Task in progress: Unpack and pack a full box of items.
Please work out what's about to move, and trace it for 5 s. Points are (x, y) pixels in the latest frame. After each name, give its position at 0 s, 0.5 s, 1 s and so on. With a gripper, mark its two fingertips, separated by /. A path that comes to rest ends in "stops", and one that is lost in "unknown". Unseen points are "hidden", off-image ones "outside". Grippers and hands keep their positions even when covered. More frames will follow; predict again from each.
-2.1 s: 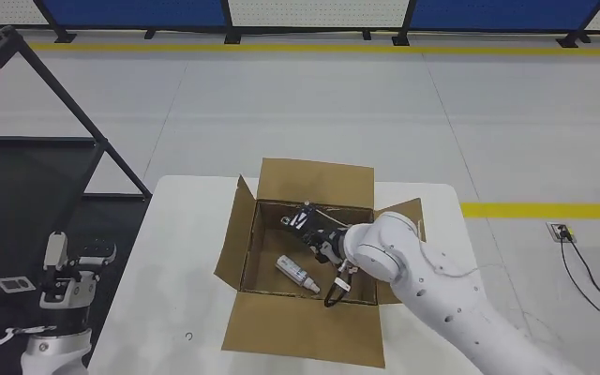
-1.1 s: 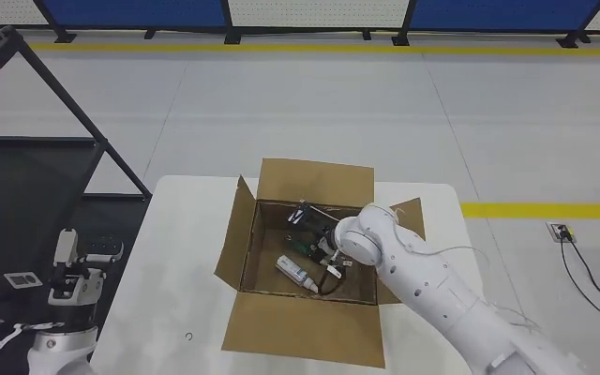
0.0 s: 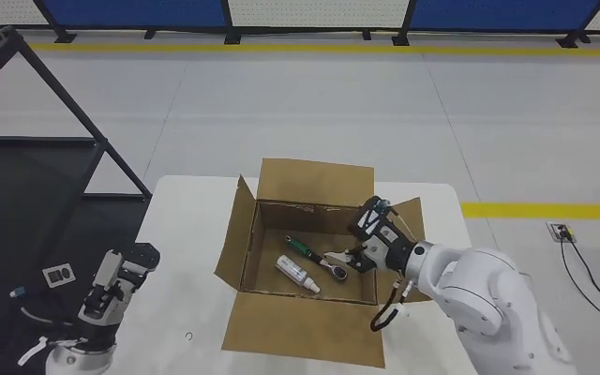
robot's left gripper: (149, 246)/(112, 255) (190, 244)/(169, 242) (227, 253)/(221, 251) (247, 264)/(251, 264) (259, 261)/(269, 257) (267, 263)/(280, 259) (275, 268)/(293, 260) (276, 269)/(295, 260) (278, 267)/(296, 258) (256, 252)/(261, 252) (204, 271)/(189, 279)
robot's right gripper: (324, 261)/(362, 210) (397, 227)/(430, 197) (435, 244)/(450, 227) (401, 259)/(406, 231) (378, 262)/(381, 236) (355, 257)/(360, 240) (340, 255)/(349, 243) (337, 258)/(347, 246) (338, 257)/(348, 242) (359, 228)/(360, 220) (381, 172)/(384, 187)

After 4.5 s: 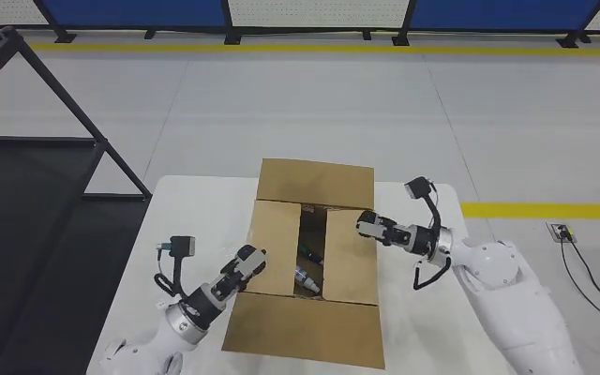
robot's left gripper: (256, 252)/(261, 252) (204, 271)/(189, 279) (198, 282)/(177, 288) (206, 315)/(190, 321) (222, 331)/(213, 340) (225, 315)/(209, 326) (236, 272)/(218, 280) (249, 249)/(246, 243) (245, 238)/(246, 228) (244, 229)/(249, 215) (243, 225)/(244, 211)
robot's right gripper: (359, 228)/(360, 220) (381, 172)/(384, 187) (380, 170)/(387, 186) (369, 167)/(376, 187) (378, 158)/(375, 176) (385, 164)/(373, 174) (381, 199)/(362, 198) (385, 199)/(367, 199) (376, 189)/(364, 201) (379, 212)/(361, 231) (374, 219)/(360, 242)

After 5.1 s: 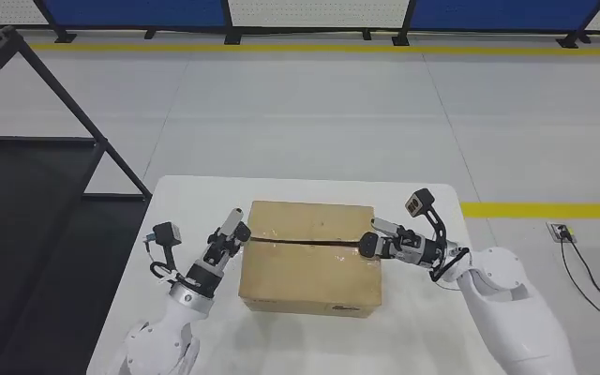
robot's left gripper: (240, 224)/(238, 210) (205, 227)/(181, 216) (166, 228)/(128, 215) (150, 238)/(110, 223) (150, 238)/(110, 223) (150, 238)/(110, 223) (150, 238)/(110, 223) (150, 238)/(110, 223) (150, 238)/(110, 223) (150, 238)/(110, 223) (154, 240)/(119, 224)

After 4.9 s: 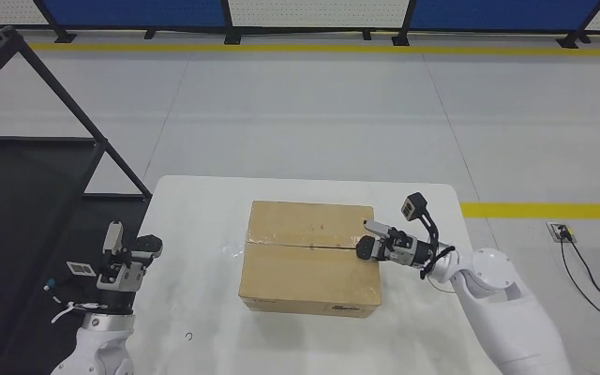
robot's left gripper: (152, 238)/(113, 223) (165, 246)/(185, 243) (168, 248)/(204, 251) (183, 248)/(235, 263) (190, 246)/(242, 265) (185, 250)/(237, 268) (199, 246)/(247, 268) (206, 239)/(253, 260) (192, 232)/(244, 245) (178, 233)/(231, 242) (201, 241)/(250, 261)
robot's right gripper: (366, 222)/(358, 247) (368, 226)/(358, 250) (368, 229)/(358, 252) (366, 235)/(356, 257) (364, 240)/(352, 258) (370, 220)/(359, 246) (373, 220)/(359, 246) (369, 222)/(357, 247) (365, 223)/(354, 247) (362, 219)/(351, 245) (361, 218)/(351, 244)

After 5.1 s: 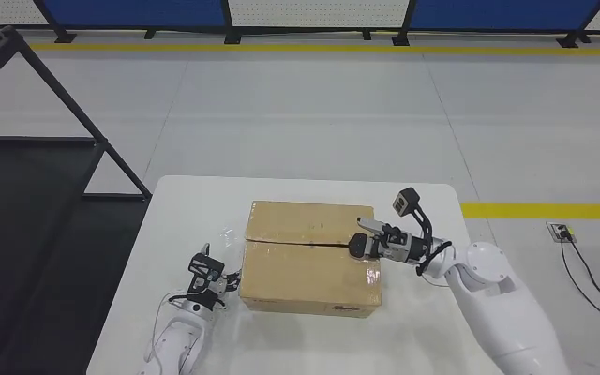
robot's left gripper: (203, 243)/(251, 264) (205, 229)/(253, 248) (179, 222)/(233, 229) (146, 222)/(206, 217) (129, 225)/(193, 215) (127, 220)/(194, 210) (127, 210)/(198, 200) (137, 197)/(213, 192) (173, 191)/(249, 195) (195, 185)/(267, 194) (149, 194)/(225, 193)
robot's right gripper: (361, 219)/(350, 244) (358, 220)/(349, 246) (358, 222)/(349, 247) (357, 222)/(347, 247) (361, 211)/(351, 241) (357, 212)/(348, 242) (356, 215)/(347, 244) (355, 217)/(347, 246) (357, 217)/(348, 246) (354, 229)/(347, 251) (349, 248)/(345, 260)

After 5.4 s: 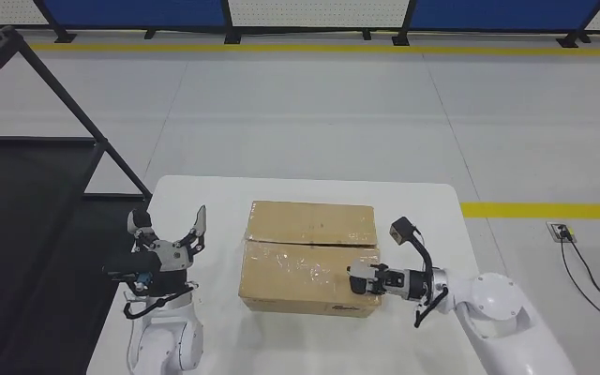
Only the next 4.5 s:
robot's left gripper: (130, 211)/(207, 208) (137, 221)/(206, 222) (141, 220)/(210, 223) (140, 223)/(209, 226) (141, 224)/(210, 227) (137, 227)/(205, 229) stops
robot's right gripper: (350, 269)/(352, 278) (353, 280)/(356, 276) (331, 330)/(354, 269) (320, 319)/(360, 262) (315, 317)/(349, 258) (316, 306)/(344, 256) (321, 300)/(347, 254) (322, 291)/(351, 248) (313, 298)/(349, 250) (319, 304)/(354, 252)

